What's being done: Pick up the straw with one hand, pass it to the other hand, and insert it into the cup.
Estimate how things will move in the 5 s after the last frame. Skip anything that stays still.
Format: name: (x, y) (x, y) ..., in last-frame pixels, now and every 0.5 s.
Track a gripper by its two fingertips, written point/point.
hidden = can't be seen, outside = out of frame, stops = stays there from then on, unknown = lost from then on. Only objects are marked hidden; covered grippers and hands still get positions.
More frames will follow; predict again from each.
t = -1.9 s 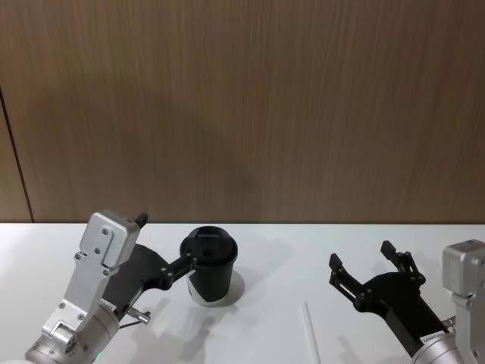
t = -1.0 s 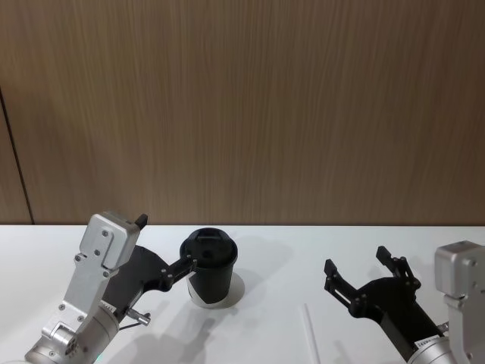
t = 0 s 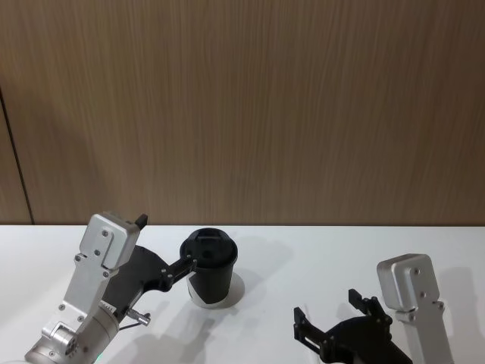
right gripper: (297, 310)/(352, 292) (289, 324)/(342, 303) (282, 341)/(332, 318) (281, 357)/(331, 335) (282, 362)/(331, 349) (286, 362)/(335, 360) (289, 362)/(337, 362) (290, 362)/(339, 362) stops

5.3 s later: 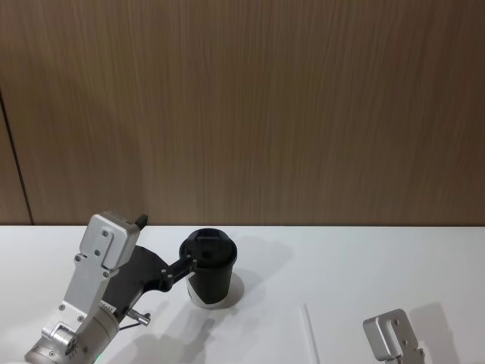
white straw: (314, 353) (302, 356) (289, 358) (290, 358) (322, 348) (348, 307) (356, 257) (342, 216) (327, 197) (315, 188) (303, 179)
right gripper: (296, 362)/(338, 362) (302, 362)/(327, 362) (309, 362)/(317, 362) (313, 362)/(318, 362) (341, 362)/(346, 362) (369, 342)/(375, 341) (379, 306)/(385, 304) (367, 269)/(374, 266) (353, 252)/(360, 248) (341, 244)/(349, 240) (330, 237)/(337, 231)

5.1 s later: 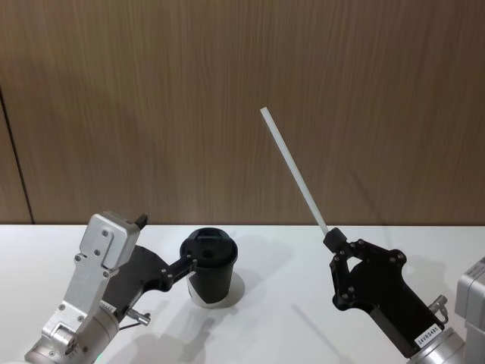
left gripper: (144, 217)/(196, 246) (151, 216)/(202, 245) (169, 211)/(217, 240) (186, 202)/(229, 226) (203, 198)/(239, 213) (221, 196)/(254, 205) (241, 194)/(274, 200) (261, 187)/(294, 189) (278, 184)/(312, 184) (278, 181)/(314, 180) (280, 182)/(316, 182)

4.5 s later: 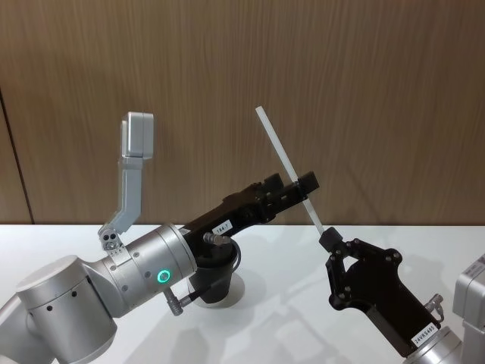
white straw: (296, 177) (296, 177) (291, 181) (288, 185) (287, 186) (286, 187) (285, 188) (268, 185) (252, 182) (236, 179) (225, 180)
left gripper: (278, 181)/(314, 180) (280, 182)/(316, 182) (286, 183)/(309, 183) (292, 184)/(303, 184) (294, 184)/(299, 185) (293, 184)/(297, 185) (292, 184)/(295, 185) (275, 178)/(278, 179) (258, 172)/(262, 173) (241, 166)/(246, 168) (231, 168)/(235, 170)
right gripper: (323, 234)/(330, 229) (323, 234)/(330, 229) (323, 234)/(330, 229) (323, 234)/(330, 229) (321, 235)/(332, 228) (311, 239)/(338, 222) (302, 243)/(344, 216) (300, 244)/(346, 216) stops

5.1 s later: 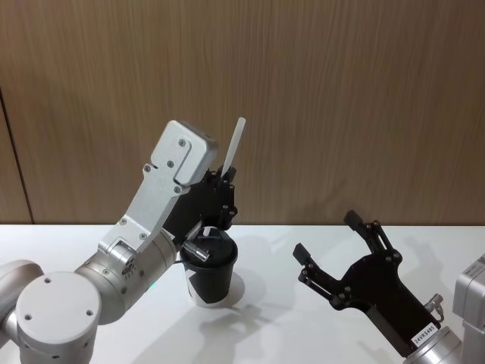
white straw: (223, 180) (224, 184) (226, 192) (228, 199) (230, 202) (230, 204) (228, 208) (226, 211) (224, 212) (224, 215) (221, 219)
left gripper: (229, 168)/(233, 171) (228, 172)/(233, 174) (232, 181)/(237, 183) (235, 187)/(239, 190) (236, 191)/(241, 193) (236, 194)/(242, 196) (235, 198)/(240, 200) (232, 200)/(237, 202) (230, 202)/(235, 204) (228, 204)/(233, 207) (224, 208)/(230, 210)

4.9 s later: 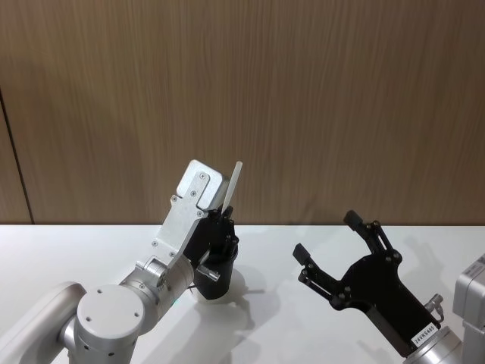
white straw: (221, 218) (218, 226) (215, 234) (215, 238) (215, 243) stops
left gripper: (225, 206)/(230, 209) (221, 216)/(226, 218) (217, 221)/(225, 224) (215, 210)/(238, 220) (213, 198)/(250, 215) (208, 188)/(257, 210) (191, 182)/(242, 205) (174, 176)/(227, 199) (164, 174)/(218, 197) (159, 175)/(213, 198) (155, 176)/(210, 199)

